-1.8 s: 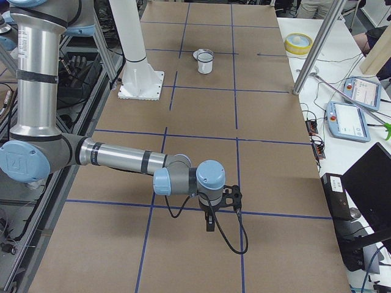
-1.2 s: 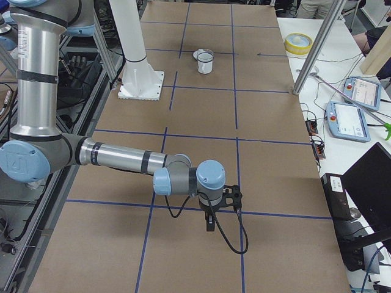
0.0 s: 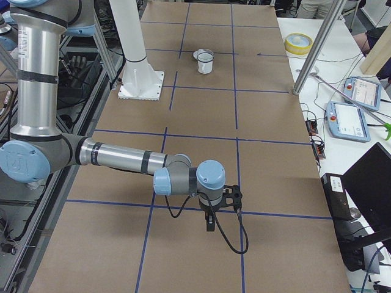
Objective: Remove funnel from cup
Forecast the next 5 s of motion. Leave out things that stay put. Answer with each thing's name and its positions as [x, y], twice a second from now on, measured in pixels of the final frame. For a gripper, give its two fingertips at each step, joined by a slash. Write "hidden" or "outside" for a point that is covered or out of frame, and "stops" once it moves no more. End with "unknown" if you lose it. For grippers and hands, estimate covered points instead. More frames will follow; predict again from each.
clear glass funnel: [205, 57] [205, 57] [205, 57] [205, 57] [205, 57] [205, 57] [204, 55] [204, 49] [211, 43] [229, 49] [242, 55]
robot's left gripper: outside/[224, 2] [218, 21]/[224, 26] [208, 40]/[217, 45] [204, 51]/[213, 57] [204, 56]/[212, 61] [205, 59]/[212, 64] [208, 62]/[211, 64] [210, 55]/[210, 55] [218, 43]/[219, 43] [237, 49]/[237, 49] [251, 54]/[251, 54]

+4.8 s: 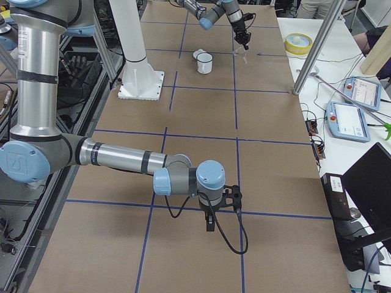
clear glass funnel: [241, 53] [244, 57] [248, 61] stops
robot's left gripper: [246, 53]/[246, 53] [254, 56]/[255, 55] [254, 57]/[254, 56] [246, 57]/[253, 52] [230, 53]/[238, 52] [213, 39]/[219, 42] [201, 42]/[207, 47] [200, 50]/[206, 56] [198, 51]/[204, 56] [199, 54]/[201, 57] [200, 46]/[202, 48]

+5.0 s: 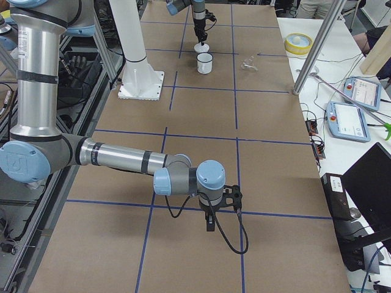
white lid with knob: [202, 48] [203, 49] [205, 51] [205, 52] [204, 54] [203, 55] [203, 55] [203, 55] [204, 55] [207, 54] [207, 53]
robot's left gripper: [200, 47]/[202, 49] [201, 40]/[203, 41] [204, 47]/[207, 49] [203, 52]/[205, 54] [201, 53]/[204, 56] [202, 54]/[204, 56] [203, 55]/[205, 57] [203, 54]/[205, 57] [203, 54]/[206, 56] [207, 52]/[210, 54] [208, 52]/[211, 54]

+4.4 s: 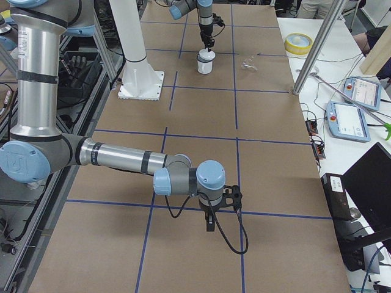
robot's left gripper: [206, 52]/[209, 55] [208, 52]/[211, 54] [208, 52]/[210, 54] [207, 52]/[209, 54] [206, 52]/[209, 55] [206, 52]/[209, 55] [206, 53]/[208, 55] [205, 53]/[208, 55] [204, 54]/[207, 56] [202, 50]/[209, 56] [209, 40]/[213, 47]

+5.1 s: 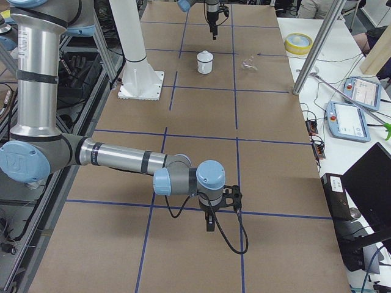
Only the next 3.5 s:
robot's left gripper: [211, 36]/[214, 43] [218, 14]/[217, 20] outside/[215, 2] outside outside outside outside/[213, 0] outside/[216, 0]

